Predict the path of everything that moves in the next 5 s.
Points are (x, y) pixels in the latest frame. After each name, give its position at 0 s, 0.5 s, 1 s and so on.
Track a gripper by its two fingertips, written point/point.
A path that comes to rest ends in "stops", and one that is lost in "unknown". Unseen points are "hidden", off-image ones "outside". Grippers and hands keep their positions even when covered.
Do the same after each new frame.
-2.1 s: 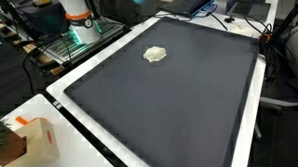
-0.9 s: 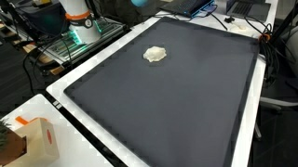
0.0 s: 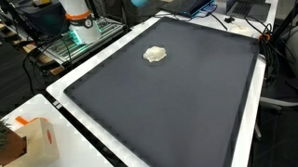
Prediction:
blue plastic scoop: (139, 2) (139, 2) (140, 3) (141, 5) (142, 7) (146, 12) (150, 19) (148, 24) (147, 27) (149, 30) (151, 34)
gripper: outside outside outside outside (135, 0)/outside (139, 13)/outside (143, 24)/(143, 10) (139, 29)/(139, 16) (139, 32)/(138, 19) (141, 36)/(142, 24) (143, 40)/(145, 29)

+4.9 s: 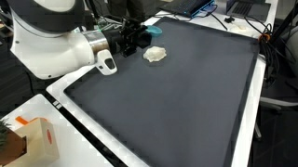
blue plastic scoop: (150, 33) (152, 40) (153, 46) (154, 46) (156, 44) (158, 42) (157, 41) (159, 46) (159, 53) (154, 61) (148, 67)
gripper: (143, 39)/(145, 28) (144, 46)/(148, 36) (145, 52)/(149, 43) (147, 51)/(151, 42) (149, 48)/(153, 39) (151, 43)/(157, 34) (151, 40)/(158, 30) (155, 41)/(161, 33) (157, 45)/(163, 40) (153, 49)/(160, 46) (148, 54)/(156, 54)

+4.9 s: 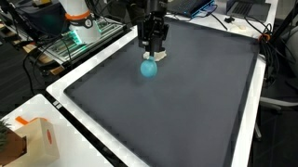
blue plastic scoop: (149, 66) (145, 70) (142, 71) (147, 70) (153, 66) (155, 64) (155, 59) (155, 50) (155, 36) (151, 23) (147, 14)
gripper: (149, 53)/(157, 52) (147, 56)/(155, 58) (144, 58)/(152, 61) (150, 56)/(157, 59) (156, 53)/(161, 55) (158, 51)/(162, 54) (159, 47)/(163, 50) (157, 37)/(161, 39) (154, 22)/(159, 21) (148, 9)/(154, 4) (140, 1)/outside

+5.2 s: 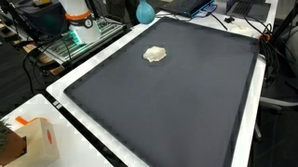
blue plastic scoop: (145, 12) (147, 11) (151, 16) (150, 18) (149, 30) (151, 39) (153, 44) (154, 48) (155, 50) stops
gripper: outside (141, 0)/outside (145, 13)/(146, 2) (145, 18)/(143, 5) (142, 36)/(142, 24) (144, 44)/(145, 32) (147, 49)/(149, 38) (148, 52)/(151, 42) (149, 54)/(152, 45) (147, 56)/(151, 46) (147, 56)/(151, 47)

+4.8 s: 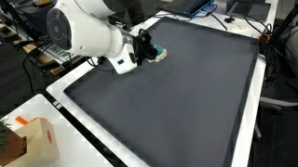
blue plastic scoop: (154, 51) (156, 51) (154, 52) (153, 53) (153, 53) (154, 53) (154, 53) (154, 52) (155, 45) (155, 37) (153, 33)
gripper: (147, 57)/(150, 47) (149, 56)/(153, 47) (149, 58)/(153, 48) (145, 60)/(149, 50) (146, 59)/(150, 50) (147, 60)/(151, 50) (148, 59)/(151, 49) (149, 55)/(152, 45) (149, 46)/(152, 35) (150, 31)/(153, 21) (149, 22)/(153, 14)

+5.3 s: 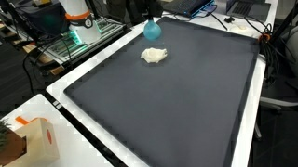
blue plastic scoop: (152, 29) (148, 30) (148, 30) (142, 37) (137, 45) (133, 46) (134, 48) (137, 48) (141, 49) (150, 47) (155, 45)
gripper: (148, 21)/(152, 14) (146, 20)/(149, 14) (145, 20)/(148, 14) (141, 23)/(146, 21) (139, 28)/(145, 31) (136, 31)/(144, 36) (138, 33)/(145, 38) (142, 34)/(148, 41) (148, 34)/(153, 41) (157, 32)/(161, 39) (162, 29)/(165, 36)

